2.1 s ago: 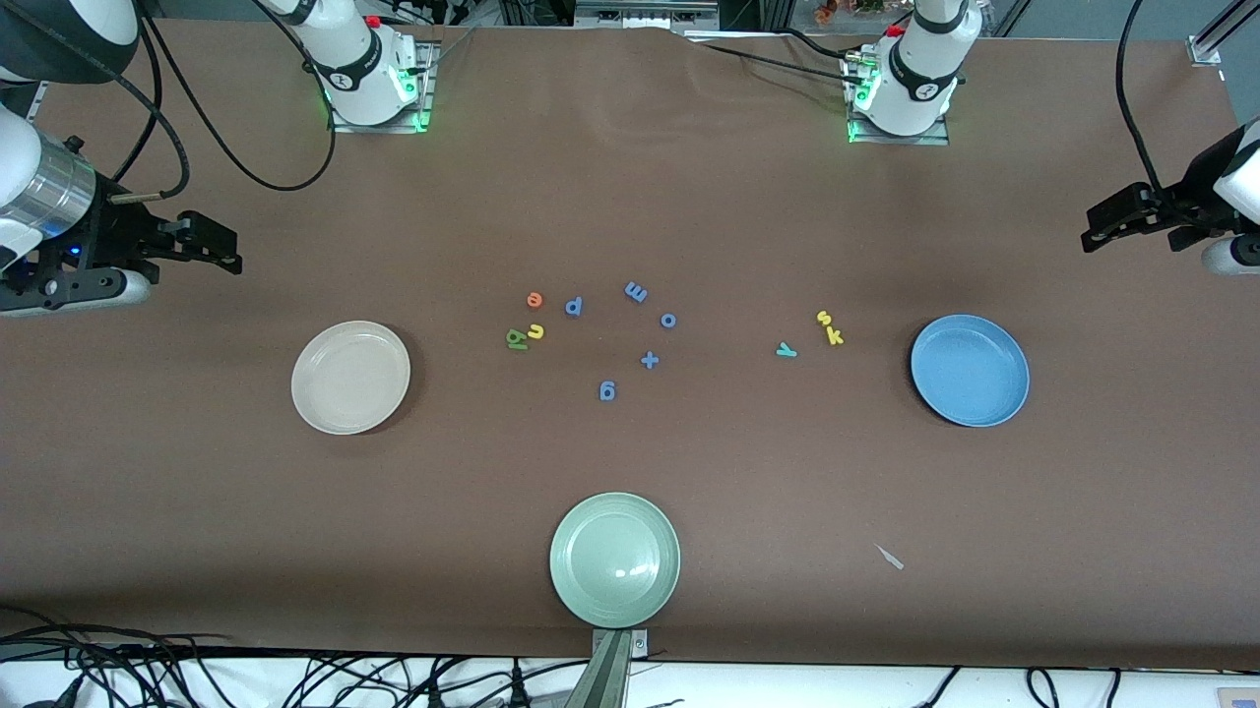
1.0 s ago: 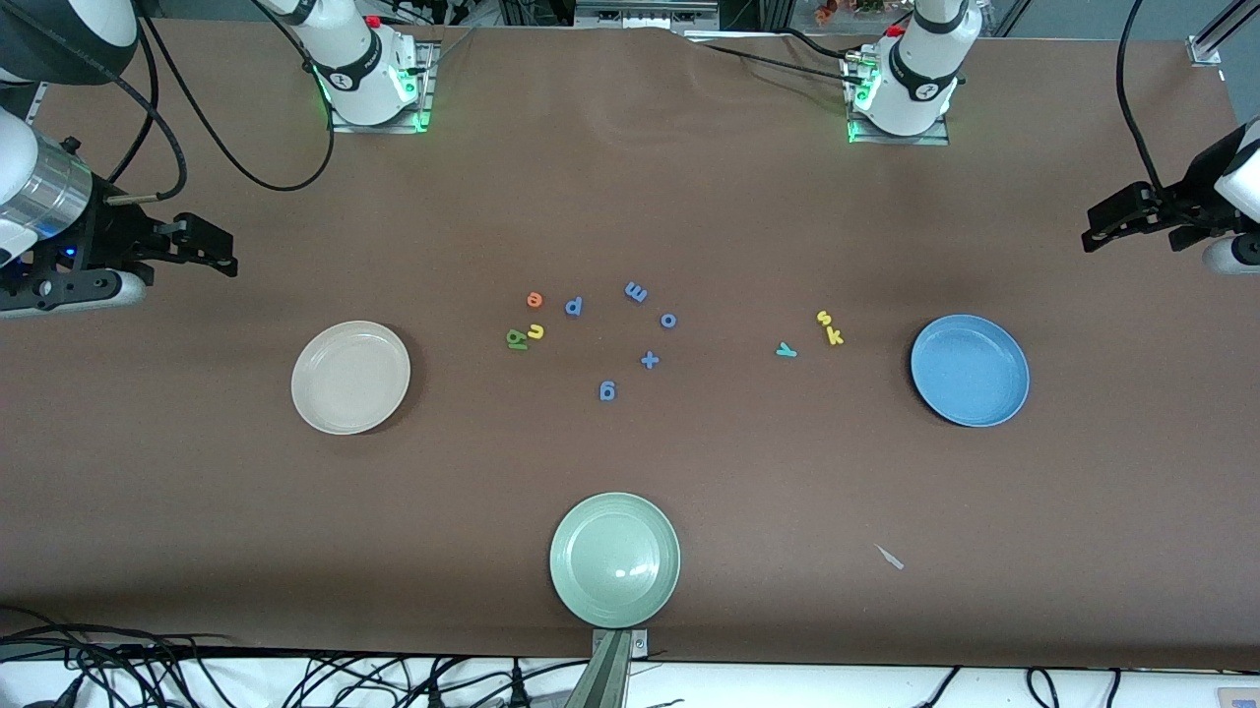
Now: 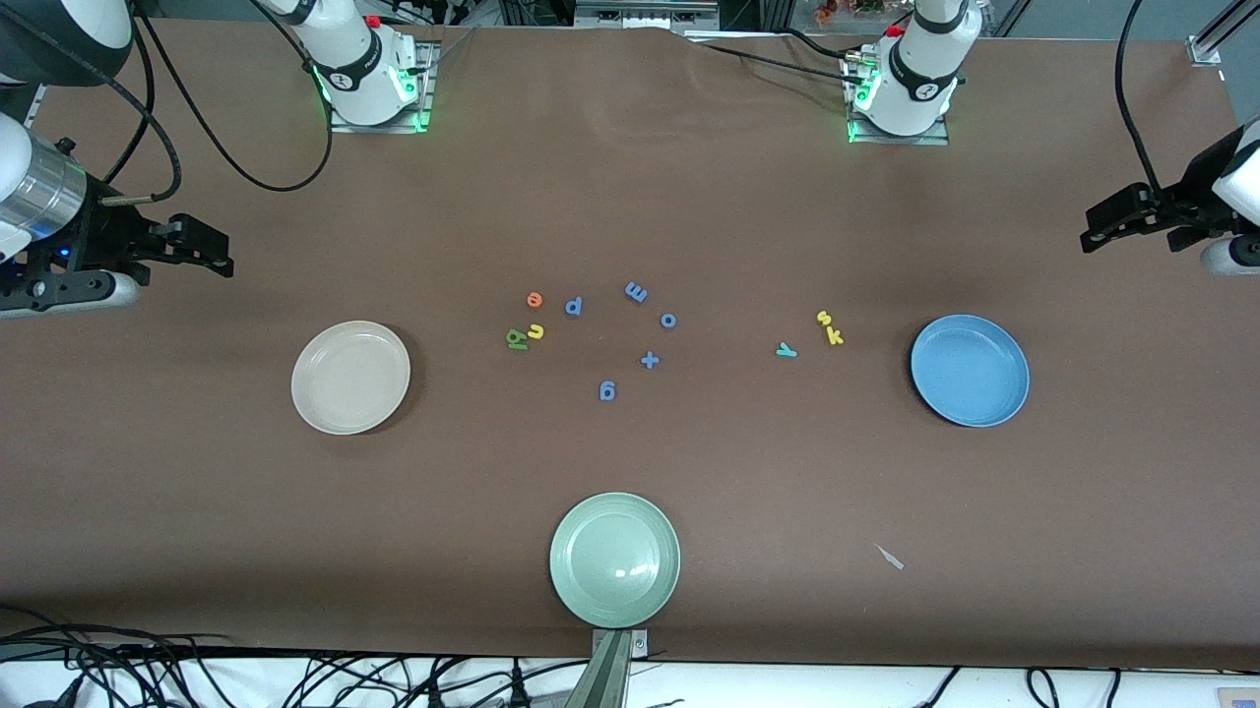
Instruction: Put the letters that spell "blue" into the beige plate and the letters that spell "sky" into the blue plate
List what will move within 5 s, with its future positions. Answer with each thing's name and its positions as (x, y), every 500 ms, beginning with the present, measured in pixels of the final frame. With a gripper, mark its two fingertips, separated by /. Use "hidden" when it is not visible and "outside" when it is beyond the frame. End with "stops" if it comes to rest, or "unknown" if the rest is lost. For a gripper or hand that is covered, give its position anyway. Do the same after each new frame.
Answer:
robot's left gripper: (1084, 244)/(1164, 243) (1036, 284)/(1111, 281) (946, 325)/(1006, 310) (872, 321)/(922, 302) (836, 332)/(879, 313) (818, 330)/(857, 315) (814, 332)/(845, 321) (817, 332)/(846, 323) (826, 335)/(851, 329) (835, 336)/(847, 333) (844, 347)/(856, 343)
robot's right gripper: (153, 279)/(229, 271) (153, 279)/(229, 272) (152, 279)/(227, 272) (152, 280)/(227, 273) (151, 280)/(227, 273) (151, 280)/(227, 273) (151, 280)/(226, 273) (168, 305)/(242, 300) (279, 329)/(347, 324) (387, 351)/(447, 351) (459, 333)/(511, 339)

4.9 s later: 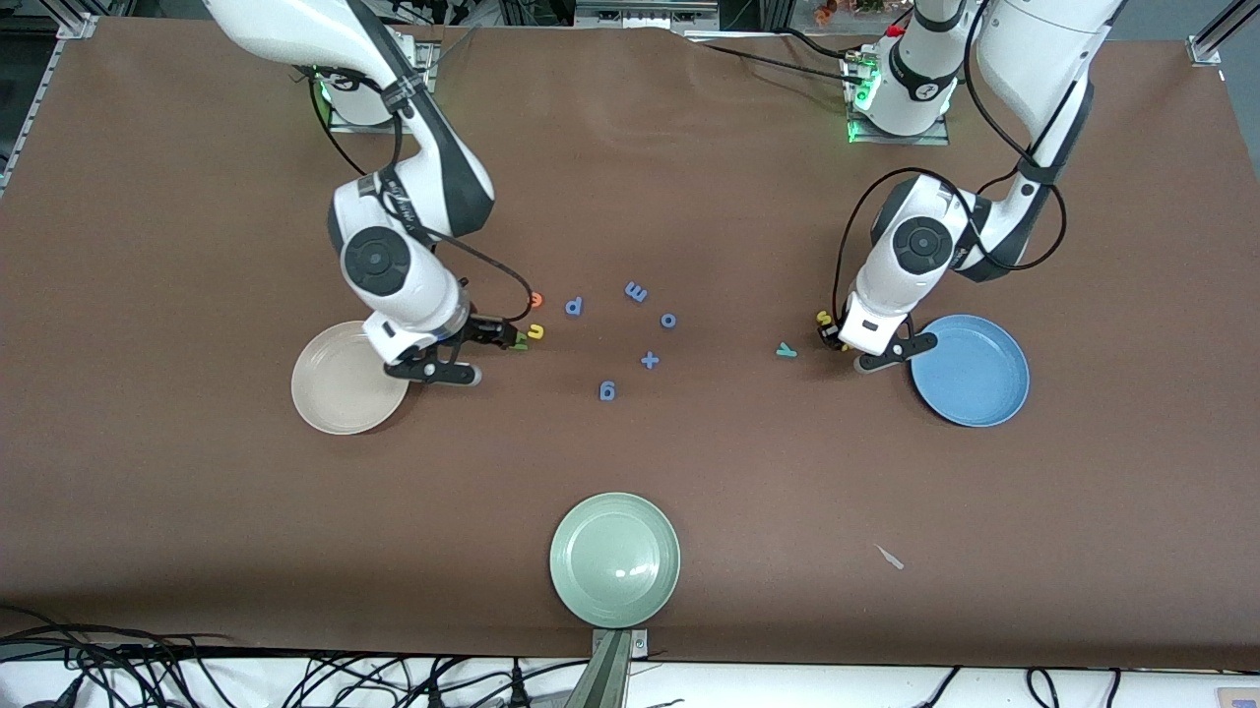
orange letter e: (533, 299) (533, 299) (533, 299) (533, 299) (533, 299) (533, 299) hidden (352, 374) stops
yellow letter k: (839, 340) hidden hidden (965, 370) hidden (965, 370) stops
robot's left gripper: (839, 343)/(850, 339) (898, 362)/(910, 357) (971, 365)/(984, 360) (938, 368)/(968, 357) (857, 362)/(882, 345) (799, 349)/(819, 322) (792, 371)/(806, 339) (775, 366)/(785, 340) stops
robot's right gripper: (449, 338)/(502, 344) (491, 306)/(540, 314) (508, 289)/(554, 297) (507, 294)/(550, 302) (522, 303)/(542, 306) (516, 304)/(532, 307) (412, 334)/(429, 334) (332, 365)/(359, 363) (410, 350)/(447, 353) (508, 323)/(544, 335) (526, 324)/(559, 337)

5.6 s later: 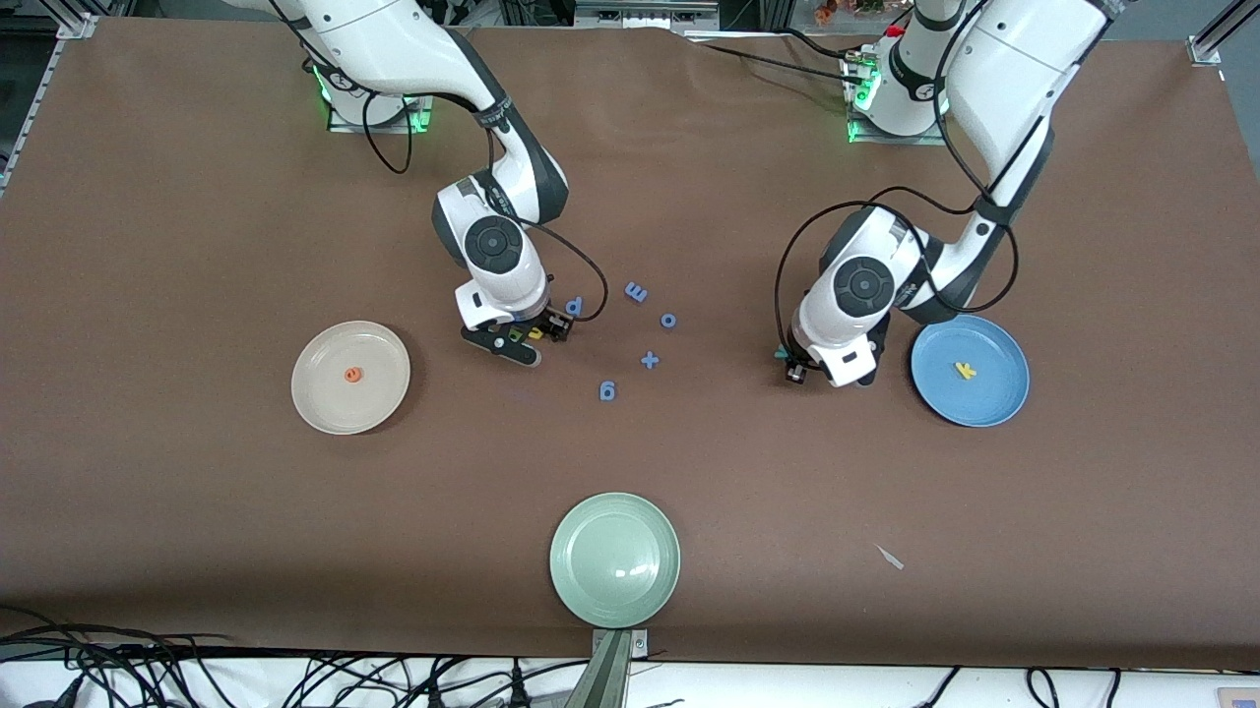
yellow letter u: (535, 330) hidden hidden hidden hidden (392, 364) stops
teal letter y: (785, 350) hidden hidden hidden (937, 364) hidden (937, 364) stops
robot's left gripper: (790, 359)/(792, 352) (832, 371)/(833, 364) (922, 384)/(924, 377) (951, 373)/(954, 367) (946, 375)/(959, 355) (907, 362)/(926, 332) (835, 334)/(851, 307) (818, 326)/(833, 303) stops
robot's right gripper: (523, 324)/(555, 337) (530, 328)/(547, 335) (511, 336)/(525, 342) (420, 350)/(437, 353) (358, 358)/(375, 359) (353, 357)/(388, 359) (446, 340)/(480, 349) (508, 320)/(539, 333) (502, 319)/(532, 333) (489, 329)/(519, 341) (486, 331)/(516, 342)

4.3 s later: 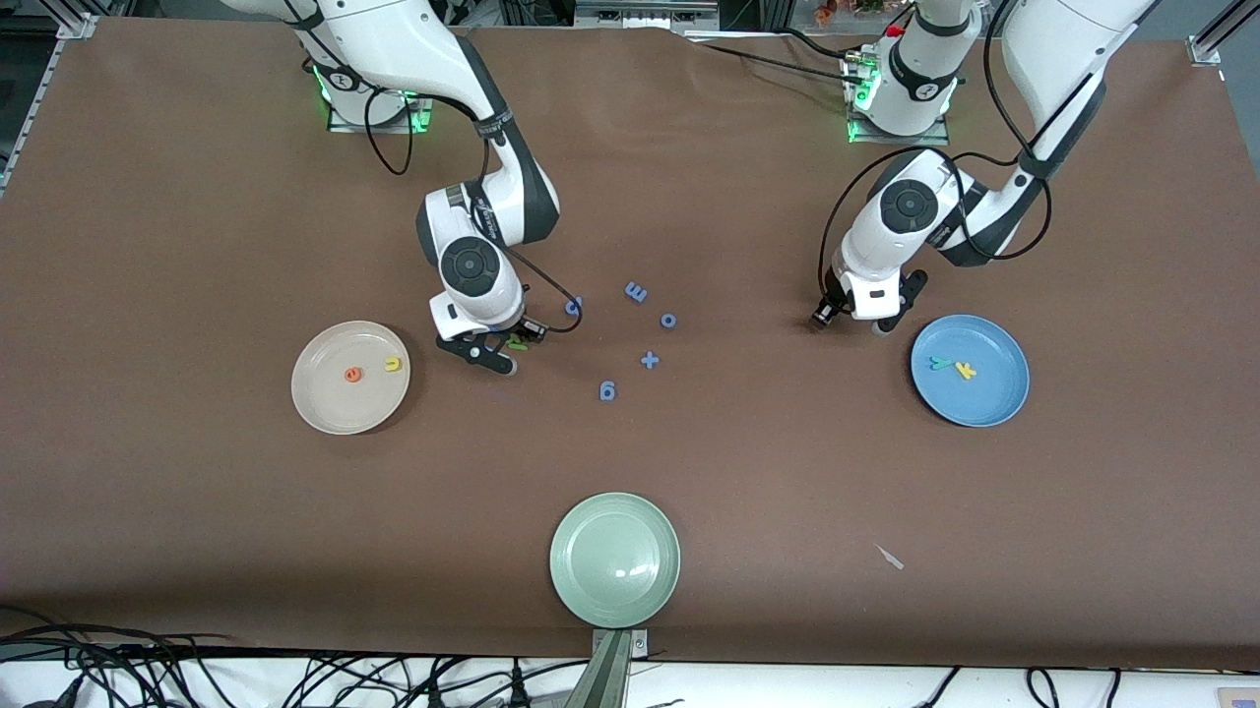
green letter b: (510, 336) hidden hidden hidden hidden hidden (372, 374) hidden hidden (372, 374) (372, 374)
robot's left gripper: (817, 322)/(833, 301) (823, 324)/(835, 307) (821, 326)/(833, 309) (821, 325)/(832, 309) (819, 327)/(830, 311) (819, 325)/(827, 313) (820, 323)/(826, 315) (847, 345)/(853, 336) (947, 372)/(953, 362) (959, 355)/(966, 346) (964, 351)/(981, 331)
robot's right gripper: (498, 324)/(528, 336) (486, 331)/(516, 342) (490, 332)/(513, 342) (492, 334)/(511, 341) (490, 337)/(508, 343) (420, 346)/(440, 351) (346, 360)/(375, 362) (365, 358)/(406, 364) (448, 353)/(485, 364) (492, 353)/(527, 367) (488, 346)/(520, 363)

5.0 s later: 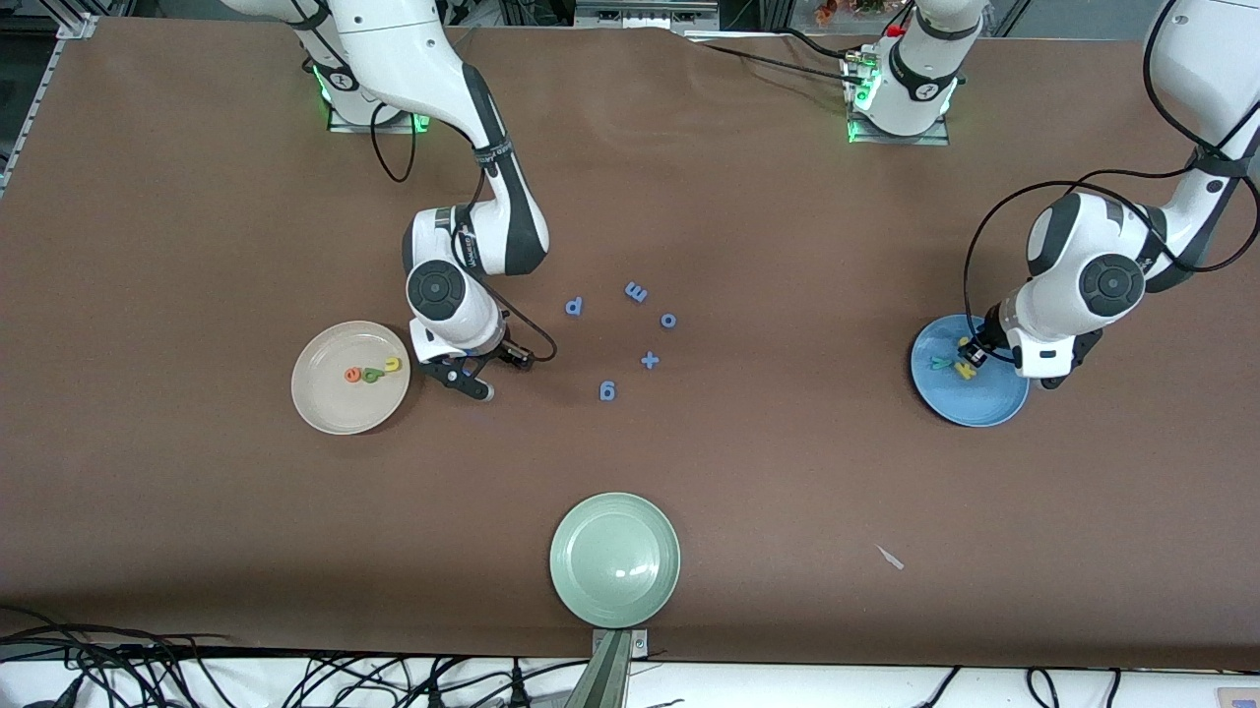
robot's left gripper: (964, 350)/(981, 331) (961, 377)/(990, 346) (1046, 399)/(1089, 358) (1067, 395)/(1119, 365) (1083, 344)/(1145, 317) (1057, 265)/(1129, 247) (1047, 255)/(1121, 241) (1050, 257)/(1123, 242) (1050, 259)/(1119, 245) (1063, 261)/(1132, 245) (1067, 261)/(1135, 245)
robot's right gripper: (488, 346)/(520, 363) (497, 343)/(527, 359) (512, 350)/(520, 354) (491, 352)/(495, 354) (379, 360)/(386, 361) (340, 362)/(372, 364) (325, 371)/(368, 372) (255, 377)/(325, 376) (189, 344)/(263, 339) (128, 255)/(204, 248) (122, 243)/(201, 236)

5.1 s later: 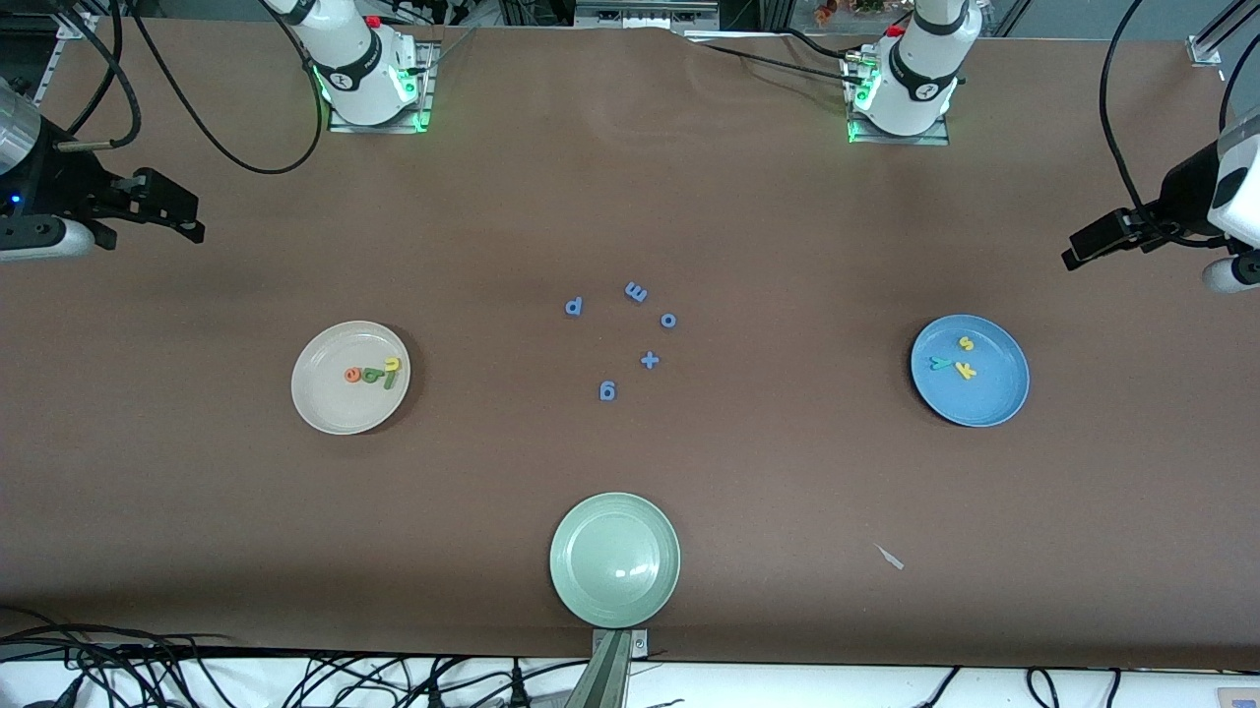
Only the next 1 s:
robot's right gripper: (121, 244)/(200, 238) (92, 244)/(174, 240) (85, 247)/(168, 245)

